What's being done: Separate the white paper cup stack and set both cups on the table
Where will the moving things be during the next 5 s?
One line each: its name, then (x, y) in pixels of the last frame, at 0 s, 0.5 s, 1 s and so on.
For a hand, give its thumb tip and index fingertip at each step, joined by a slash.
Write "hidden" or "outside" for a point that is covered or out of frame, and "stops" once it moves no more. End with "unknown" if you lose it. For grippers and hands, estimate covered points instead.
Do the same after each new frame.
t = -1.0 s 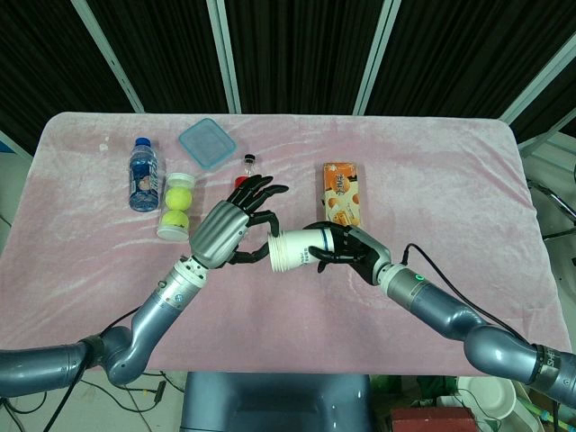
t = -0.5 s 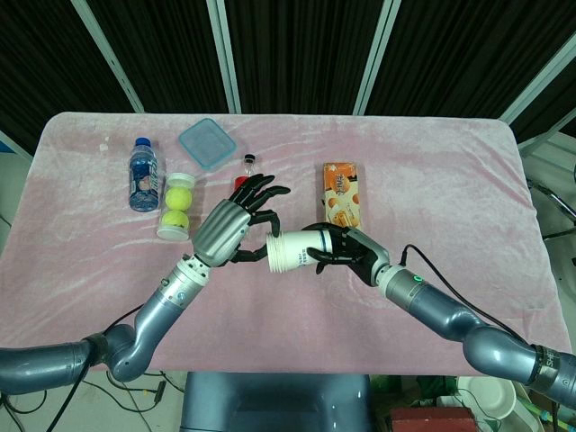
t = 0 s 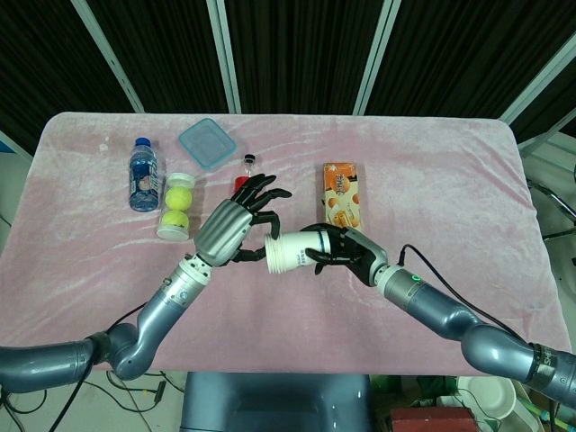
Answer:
white paper cup: (294, 251) (295, 252) (291, 251) (274, 248) (237, 239) (191, 254) (149, 278) (140, 279) (136, 277) (132, 286) (131, 289)
white paper cup: (302, 249) (304, 249) (309, 248) (320, 244) (343, 241) (367, 257) (379, 267) (373, 278) (374, 278) (377, 277) (380, 277)
left robot hand: (269, 249)/(275, 239) (271, 252)/(275, 241) (266, 251)/(270, 241) (250, 247)/(255, 234) (213, 243)/(217, 232) (174, 254)/(178, 244) (138, 274)/(141, 265) (135, 271)/(138, 263) (138, 262)/(145, 248) (142, 261)/(150, 229) (140, 257)/(147, 209)
right robot hand: (306, 251)/(300, 231) (308, 251)/(301, 232) (313, 250)/(307, 231) (323, 245)/(318, 227) (346, 244)/(342, 223) (368, 265)/(364, 240) (379, 278)/(373, 252) (374, 289)/(367, 264) (374, 288)/(367, 264) (377, 287)/(370, 263) (387, 292)/(377, 244)

